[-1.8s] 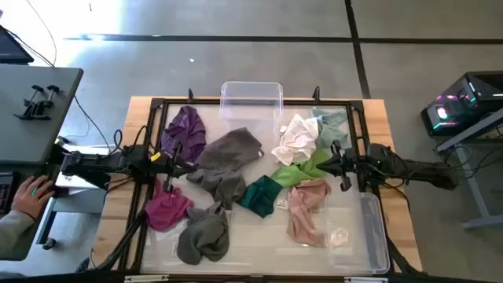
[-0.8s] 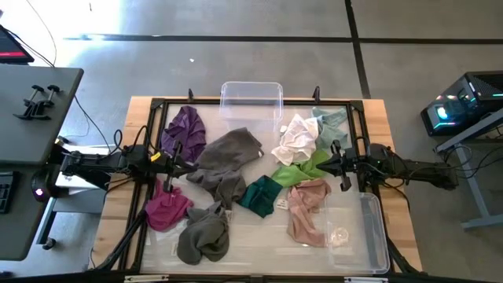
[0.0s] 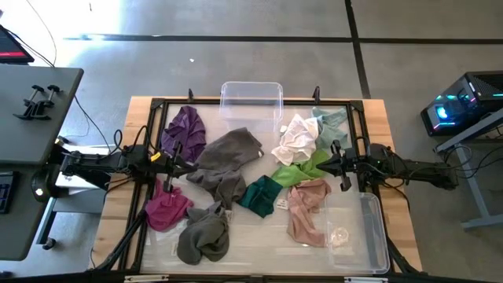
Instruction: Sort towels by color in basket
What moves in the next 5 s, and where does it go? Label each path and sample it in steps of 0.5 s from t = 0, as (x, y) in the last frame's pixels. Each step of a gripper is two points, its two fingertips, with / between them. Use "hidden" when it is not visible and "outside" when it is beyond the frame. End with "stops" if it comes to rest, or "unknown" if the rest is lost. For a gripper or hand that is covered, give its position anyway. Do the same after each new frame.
white cloth: (297, 140) (297, 140) (297, 140) (297, 140) (297, 140) (297, 141) (294, 139) (276, 103) (259, 83) (252, 92) (253, 102)
robot's left gripper: (197, 171)/(197, 171) (197, 170)/(197, 170) (196, 161)/(196, 161) (195, 160)/(195, 160) (193, 153)/(193, 153) (193, 147)/(193, 147) (191, 140)/(191, 140) (178, 125)/(178, 125) (171, 120)/(171, 120) stops
robot's right gripper: (316, 166)/(316, 166) (316, 166)/(316, 166) (319, 157)/(319, 157) (316, 131)/(316, 131) (293, 141)/(296, 138) (292, 147)/(297, 140) (294, 139)/(295, 138) (289, 98)/(289, 98) (261, 62)/(261, 62) (250, 98)/(252, 96) (246, 99)/(250, 97)

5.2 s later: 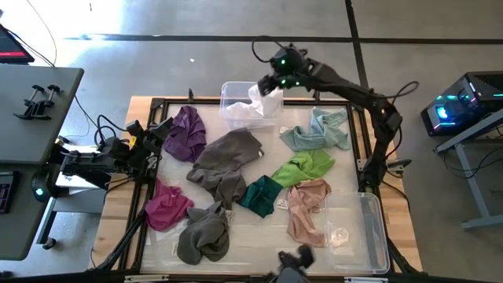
large gray cloth: (226, 165) (226, 165) (226, 165) (226, 165) (226, 165) (226, 165) (229, 161) (233, 158) (239, 154) (250, 150) (259, 145)
robot's left gripper: (174, 119)/(174, 119) (175, 120)/(175, 120) (175, 120)/(175, 120) (180, 124)/(180, 124) (203, 154)/(203, 154) (211, 157)/(215, 161) (213, 148)/(221, 156) (224, 156)/(224, 157) (241, 123)/(242, 123) (246, 120)/(246, 120) (241, 116)/(242, 121)
robot's right gripper: (262, 81)/(268, 78) (272, 87)/(279, 85) (260, 112)/(266, 109) (255, 96)/(262, 93) (256, 130)/(262, 124) (299, 148)/(305, 141) (294, 163)/(299, 158) (285, 153)/(290, 147) (263, 129)/(267, 117) (253, 138)/(257, 126) (251, 136)/(251, 135)

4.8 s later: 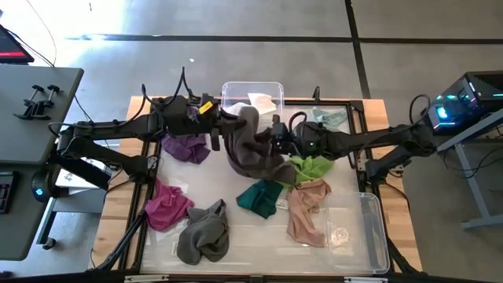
large gray cloth: (255, 149) (266, 139) (369, 157) (360, 169) (357, 199) (349, 217) (351, 243) (344, 247) (337, 244) (335, 243) (339, 239)
robot's left gripper: (246, 119)/(246, 122) (233, 114)/(234, 120) stops
robot's right gripper: (244, 144)/(245, 139) (280, 130)/(280, 130) (437, 111)/(437, 111) (405, 139)/(404, 139) (386, 195)/(386, 194) (378, 205)/(378, 204) (392, 248)/(392, 248) (380, 236)/(380, 236) (365, 222)/(369, 219) (352, 231)/(356, 224) (331, 236)/(335, 230)

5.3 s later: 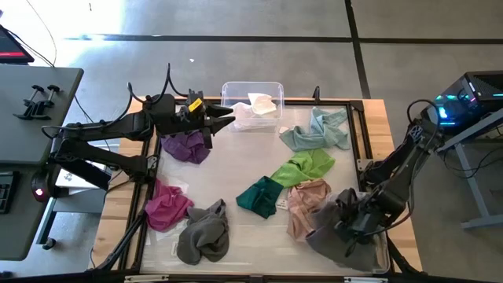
large gray cloth: (342, 236) (344, 234) (345, 233) (346, 233) (348, 233) (351, 233) stops
robot's left gripper: (234, 111)/(236, 117) (234, 111)/(236, 117) (234, 110)/(236, 116) (237, 112)/(239, 118) (238, 113)/(240, 119) (238, 110)/(240, 117) (238, 110)/(240, 116) (238, 110)/(240, 117) (238, 110)/(240, 117) (238, 110)/(240, 117) (244, 118)/(245, 125)
robot's right gripper: (344, 226)/(350, 221) (361, 224)/(366, 218) (317, 202)/(320, 194) (321, 217)/(321, 210) (354, 235)/(354, 234) (360, 226)/(360, 225) (370, 231)/(372, 227) (347, 239)/(349, 235) (348, 230)/(350, 227) (357, 217)/(359, 214) (311, 183)/(315, 175)

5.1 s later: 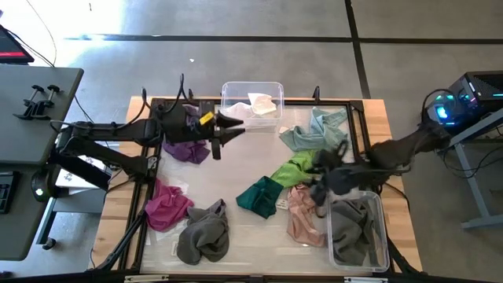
dark green cloth: (260, 197) (260, 197) (259, 197) (261, 197) (306, 227) (330, 237) (347, 241) (363, 245) (359, 242) (349, 237) (350, 236)
robot's left gripper: (244, 124)/(246, 130) (238, 158)/(239, 162) (233, 189)/(233, 193) (213, 217)/(212, 223) (209, 217)/(208, 223) (211, 212)/(210, 219) (212, 210)/(212, 216) (215, 205)/(215, 211) (220, 196)/(220, 202) (220, 195)/(221, 200) (220, 199)/(220, 204)
robot's right gripper: (299, 182)/(303, 172) (266, 194)/(268, 184) (257, 202)/(259, 194) (254, 193)/(255, 192) (299, 220)/(299, 219) (365, 243)/(365, 243) (364, 237)/(364, 237) (385, 237)/(385, 237) (361, 212)/(361, 212) (347, 226)/(348, 225) (359, 234)/(364, 228)

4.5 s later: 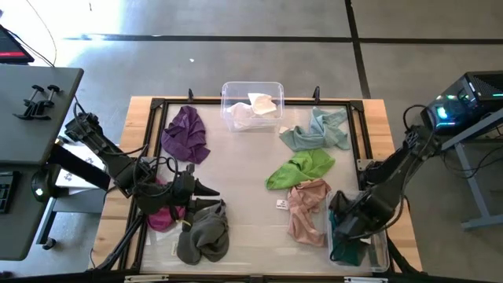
dark gray cloth: (204, 234) (204, 234) (204, 234) (204, 234) (204, 234) (204, 234) (204, 234) (205, 233) (219, 224) (239, 200) (236, 181)
robot's left gripper: (220, 195)/(221, 200) (220, 199)/(220, 204) (220, 199)/(220, 205) (220, 198)/(220, 204) (220, 198)/(220, 204) (204, 232)/(202, 238) (201, 226)/(202, 231) (207, 221)/(211, 231) (222, 215)/(226, 221) (242, 194)/(242, 194) (229, 164)/(229, 164)
robot's right gripper: (347, 226)/(348, 225) (359, 234)/(364, 228) (354, 233)/(361, 226) (347, 226)/(347, 225) (354, 225)/(359, 221) (315, 203)/(320, 199) (262, 197)/(266, 191) (244, 192)/(246, 185) (269, 224)/(269, 216) (265, 196)/(267, 188) (231, 163)/(236, 152)

